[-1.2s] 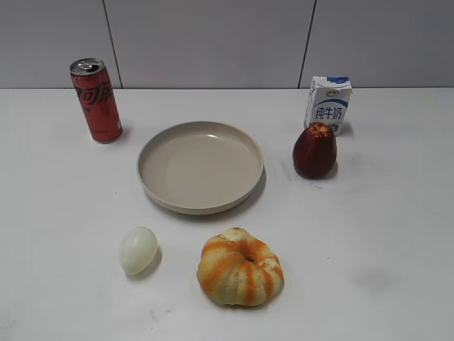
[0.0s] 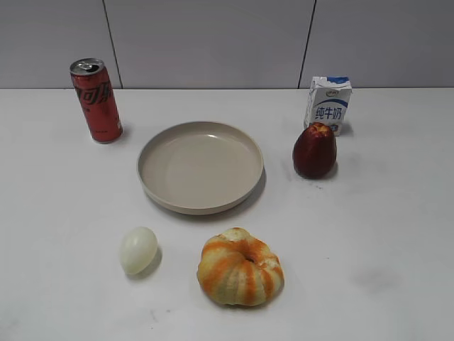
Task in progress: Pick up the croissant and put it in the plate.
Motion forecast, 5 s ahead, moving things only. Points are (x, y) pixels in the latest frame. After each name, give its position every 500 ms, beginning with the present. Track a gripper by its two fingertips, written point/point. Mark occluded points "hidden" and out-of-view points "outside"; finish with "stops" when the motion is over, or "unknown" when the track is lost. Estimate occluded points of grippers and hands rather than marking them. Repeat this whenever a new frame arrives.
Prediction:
orange-striped round croissant: (240, 267) (240, 267) (240, 267) (241, 268) (247, 270) (226, 203) (209, 146) (217, 168) stops
robot's right gripper: outside (363, 214)/(404, 201) (230, 269)/(267, 237) (212, 288)/(242, 259) (228, 280)/(233, 274) (196, 160)/(203, 156) (196, 153)/(201, 150) (187, 171)/(220, 152) (229, 72)/(270, 50) (417, 110)/outside outside

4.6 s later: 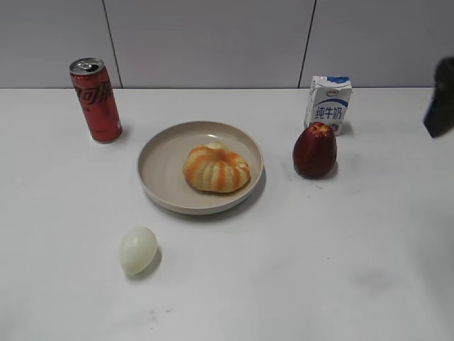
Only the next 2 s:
robot's right gripper: (434, 131)/outside outside outside stops

